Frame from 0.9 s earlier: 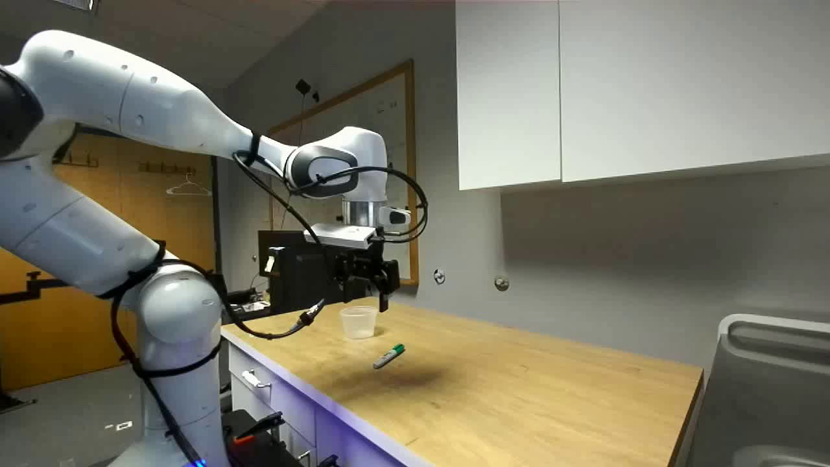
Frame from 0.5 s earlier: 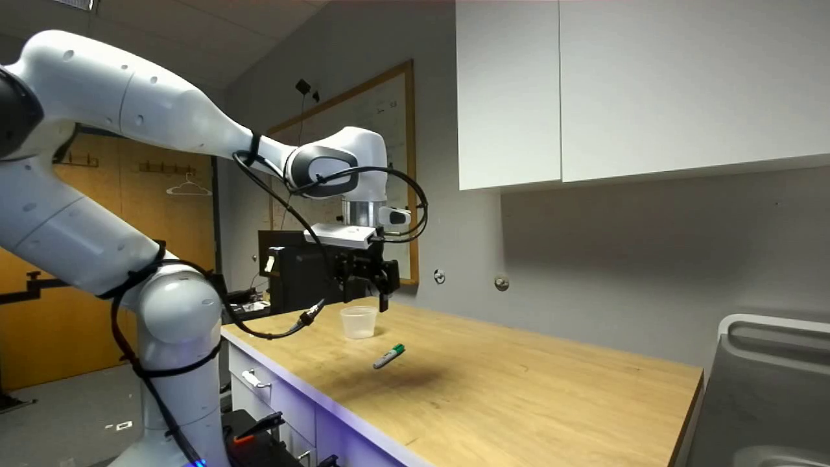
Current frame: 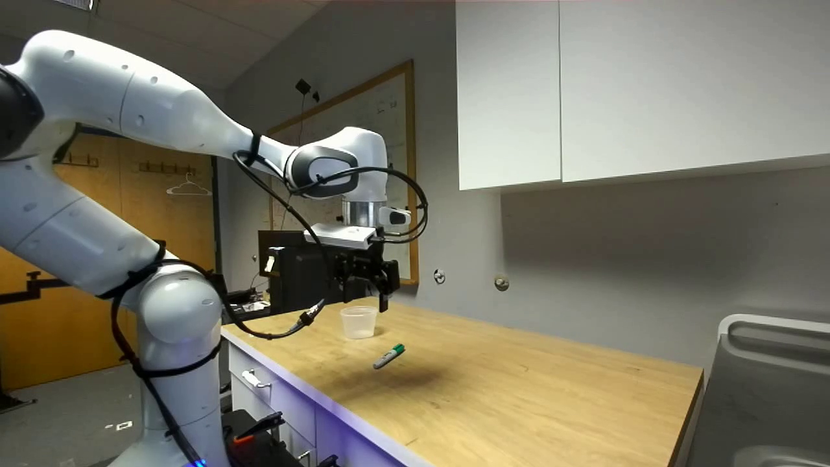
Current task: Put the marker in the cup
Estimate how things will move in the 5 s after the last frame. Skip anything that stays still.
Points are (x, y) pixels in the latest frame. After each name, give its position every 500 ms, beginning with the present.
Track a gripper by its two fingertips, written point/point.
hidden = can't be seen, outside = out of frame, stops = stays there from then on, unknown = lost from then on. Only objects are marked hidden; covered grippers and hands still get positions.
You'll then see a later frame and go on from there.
green-capped marker: (389, 357) (389, 357) (389, 357) (389, 357) (389, 356) (388, 356) (388, 356) (391, 346) (388, 304) (376, 289) (367, 295)
gripper: (383, 311)/(349, 303) (384, 314)/(351, 306) (389, 312)/(358, 307) (401, 322)/(372, 318) (402, 339)/(374, 332) (403, 354)/(376, 345) (398, 356)/(387, 352) (401, 342)/(394, 341) (399, 297)/(394, 296) (385, 279)/(381, 278) (377, 283)/(373, 283)

